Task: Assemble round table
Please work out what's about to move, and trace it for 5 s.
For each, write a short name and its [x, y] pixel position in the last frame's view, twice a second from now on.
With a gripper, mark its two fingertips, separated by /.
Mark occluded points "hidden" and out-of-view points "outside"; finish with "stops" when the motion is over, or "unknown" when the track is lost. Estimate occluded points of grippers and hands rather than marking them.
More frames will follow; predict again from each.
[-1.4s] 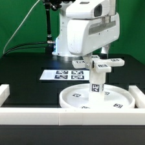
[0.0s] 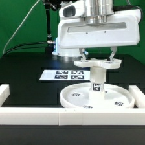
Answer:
gripper: [90, 64]/[107, 64] [92, 64]/[105, 65] [96, 64]/[101, 66] [97, 63]/[99, 67] [99, 54]/[102, 57] [95, 54]/[111, 56] [93, 56]/[116, 56] [91, 57]/[117, 56] [90, 59]/[114, 55] [93, 60]/[111, 54] [94, 62]/[102, 57]

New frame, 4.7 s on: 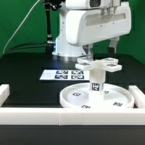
white cross-shaped table base: [98, 67] [98, 67] [98, 67] [98, 67] [97, 67] [95, 67] [94, 67] [94, 67] [93, 67] [96, 67] [96, 67]
white table leg: [97, 88] [97, 88] [97, 88] [97, 88] [95, 88] [94, 88] [93, 88] [93, 88] [92, 88] [95, 88] [95, 88]
white round tabletop: [97, 98] [97, 98] [97, 98] [97, 98] [96, 98] [94, 98] [93, 97] [93, 97] [93, 97] [95, 97] [96, 98]
gripper: [93, 60]/[108, 54] [95, 63]/[99, 57] [98, 64]/[99, 58] [98, 67]/[99, 60] [97, 66]/[97, 62] [96, 66]/[97, 62] [88, 65]/[98, 62] [86, 64]/[102, 63] [85, 63]/[102, 64] [89, 63]/[103, 65] [92, 63]/[101, 65]

